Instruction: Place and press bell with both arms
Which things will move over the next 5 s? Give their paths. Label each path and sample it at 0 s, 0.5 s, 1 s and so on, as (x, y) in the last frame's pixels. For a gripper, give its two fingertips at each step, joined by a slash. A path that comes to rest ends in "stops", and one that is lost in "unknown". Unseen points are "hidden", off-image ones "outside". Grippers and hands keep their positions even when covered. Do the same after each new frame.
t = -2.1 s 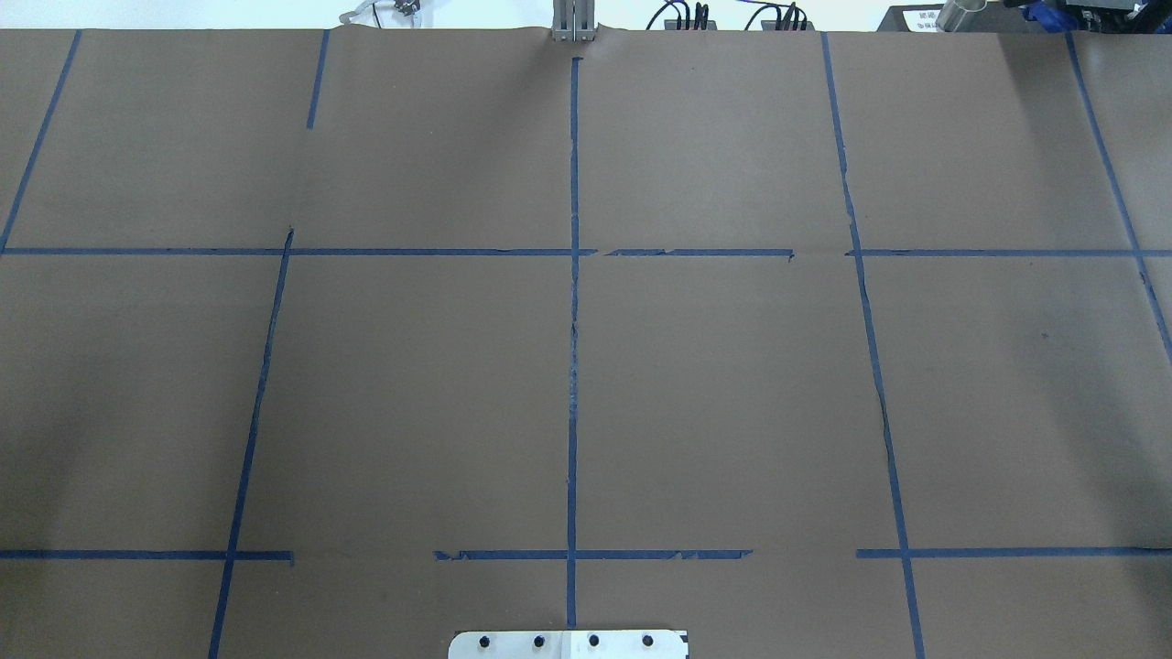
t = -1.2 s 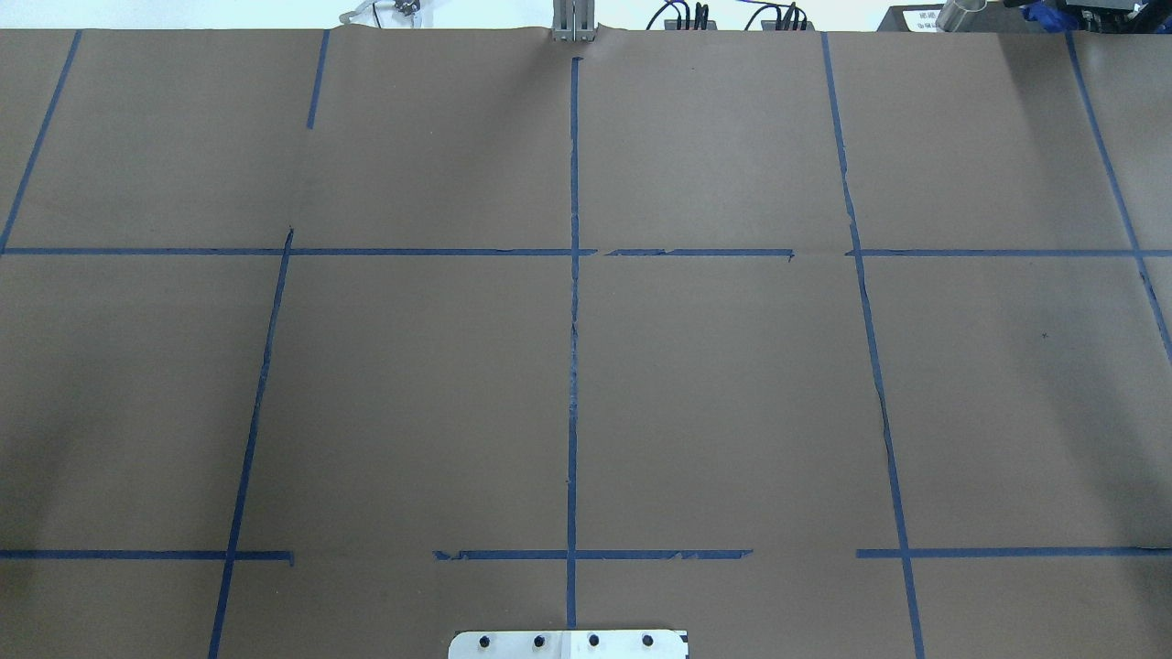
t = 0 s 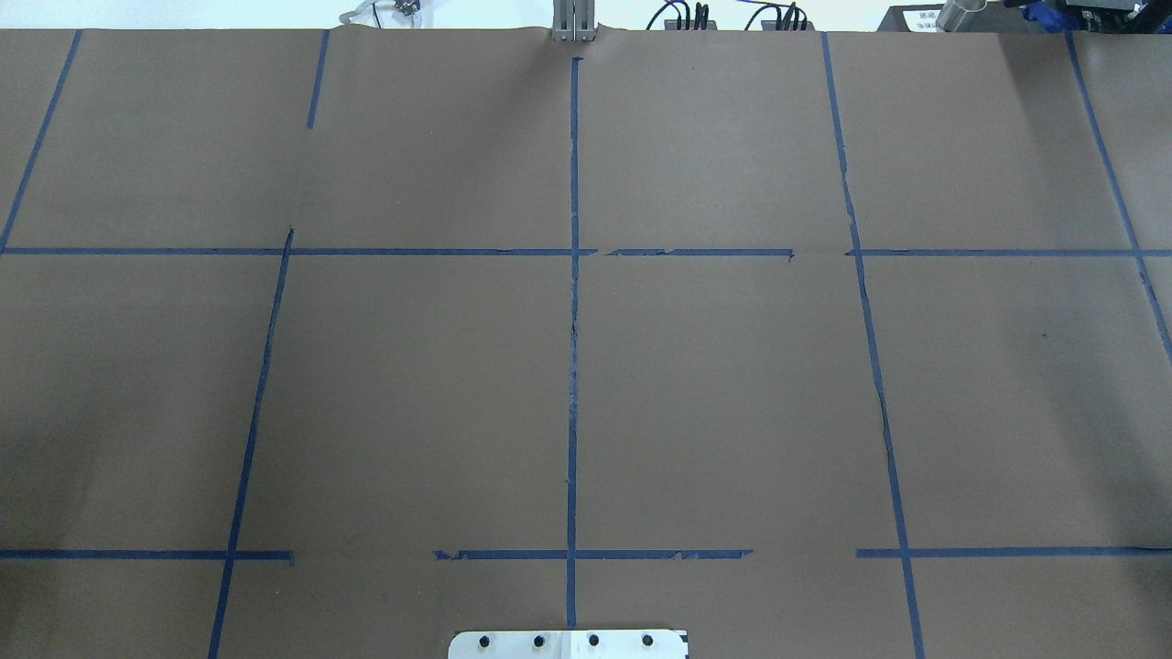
light blue call bell: hidden (150, 449) (235, 421) (373, 376) (511, 331) (574, 310) stops
robot's left gripper: outside (141, 450)/(174, 455) (359, 357)/(403, 353) (506, 327)/(552, 325) (547, 316)/(593, 313) (548, 311)/(597, 308) (547, 271)/(613, 265) (473, 226)/(540, 213) (343, 205)/(411, 196) (174, 221)/(241, 224) (16, 273)/(86, 287)
robot's right gripper: outside outside outside outside outside outside outside outside (983, 249)/(1046, 256) (742, 259)/(809, 272) (606, 265)/(662, 278)

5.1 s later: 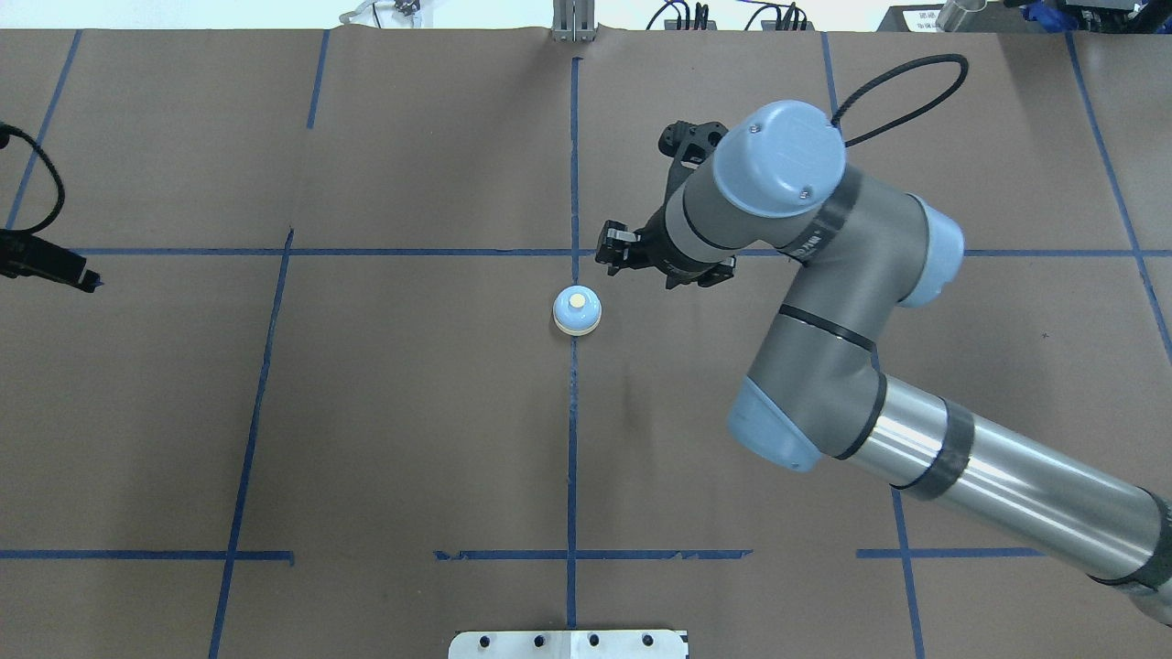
robot's left gripper: outside/(55, 303) outside outside outside outside outside outside outside outside outside outside
robot's right gripper: (592, 264)/(639, 275) (578, 275)/(579, 275) (581, 297)/(581, 297) (583, 306)/(583, 306) (587, 290)/(587, 290) (743, 257)/(743, 257) (1000, 254)/(1018, 257) outside outside outside outside

